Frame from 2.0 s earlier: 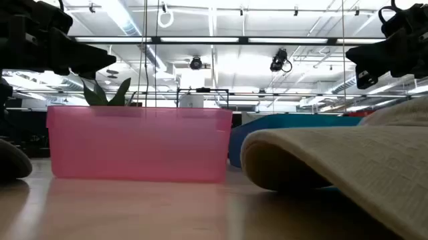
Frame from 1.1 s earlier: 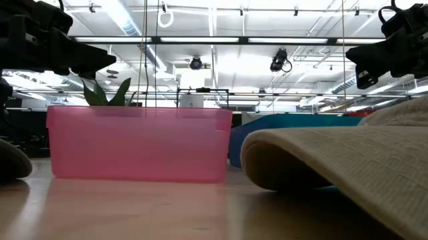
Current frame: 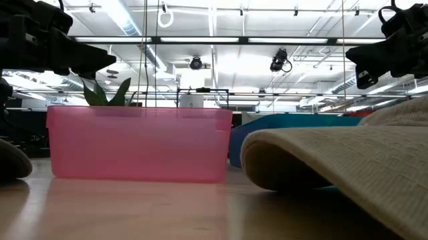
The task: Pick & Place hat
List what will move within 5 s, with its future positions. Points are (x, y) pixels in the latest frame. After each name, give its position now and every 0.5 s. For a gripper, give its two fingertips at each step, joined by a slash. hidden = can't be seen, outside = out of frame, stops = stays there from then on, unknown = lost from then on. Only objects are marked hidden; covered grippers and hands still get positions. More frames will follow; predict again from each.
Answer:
robot's right gripper: (350, 53)/(347, 55) (350, 53)/(347, 55) (349, 53)/(347, 55) (350, 53)/(347, 55) (350, 53)/(347, 55) (350, 53)/(347, 55) (350, 53)/(347, 55) (350, 41)/(347, 42) outside outside outside

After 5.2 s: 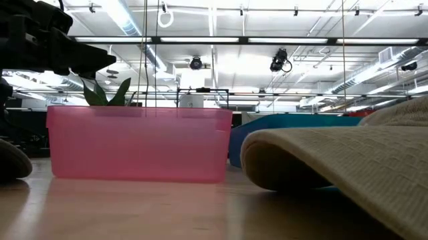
robot's right gripper: outside outside outside (324, 8)/(325, 10) (321, 25)/(323, 27) (325, 57)/(327, 58) (325, 84)/(327, 84) (317, 84)/(319, 84) (288, 91)/(289, 92) (285, 90)/(287, 91) (281, 87)/(291, 93)

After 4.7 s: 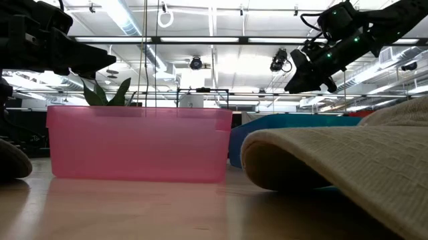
robot's right gripper: (284, 90)/(289, 92) (278, 74)/(288, 83) (292, 77)/(308, 87) (313, 105)/(335, 111) (317, 134)/(340, 136) (319, 146)/(342, 146) (315, 149)/(337, 149) (316, 150)/(334, 150) (325, 150)/(326, 150) (325, 147)/(325, 147) (316, 116)/(317, 116)

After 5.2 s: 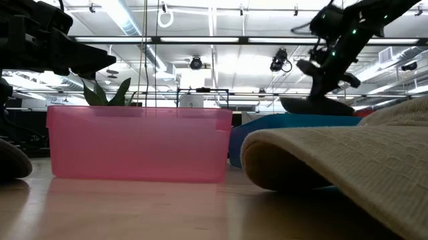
dark gray cap: (318, 111) (306, 92) (295, 72) (292, 79) (297, 108) (293, 121) hidden hidden hidden hidden hidden
robot's right gripper: (308, 99)/(309, 99) (291, 72)/(291, 73) (294, 59)/(294, 59) (311, 77)/(311, 77) (317, 94)/(317, 94) (322, 123)/(322, 123) (316, 136)/(315, 136) (303, 129)/(296, 131) (301, 121)/(287, 125) (297, 80)/(285, 90) (301, 39)/(289, 53)

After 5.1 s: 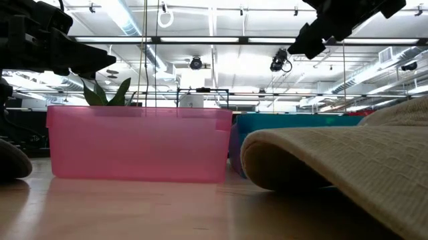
robot's right gripper: (302, 37)/(289, 51) (312, 48)/(299, 62) (337, 66)/(326, 82) (408, 79)/(391, 98) outside outside outside outside outside outside (412, 68)/(412, 68)

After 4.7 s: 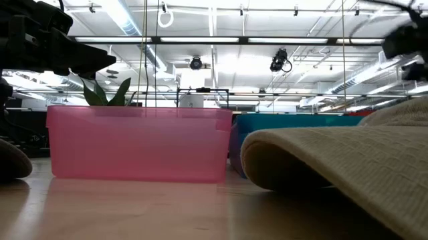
black soft hat: hidden (336, 51) (307, 60) (287, 81) (291, 105) (294, 115) (294, 116) (293, 117) (293, 117) (294, 117) (298, 118)
blue plastic bin: (307, 147) (307, 147) (307, 147) (307, 147) (315, 147) (321, 147) (321, 147) (321, 147) (321, 147) (321, 147) (325, 148)
robot's right gripper: outside (373, 47)/(373, 47) (301, 40)/(301, 40) (287, 70)/(287, 70) (295, 113)/(295, 113) (289, 139)/(289, 139) (286, 123)/(289, 125) (284, 100)/(280, 103) (283, 106)/(270, 102) (274, 121)/(263, 116) (277, 120)/(276, 119)

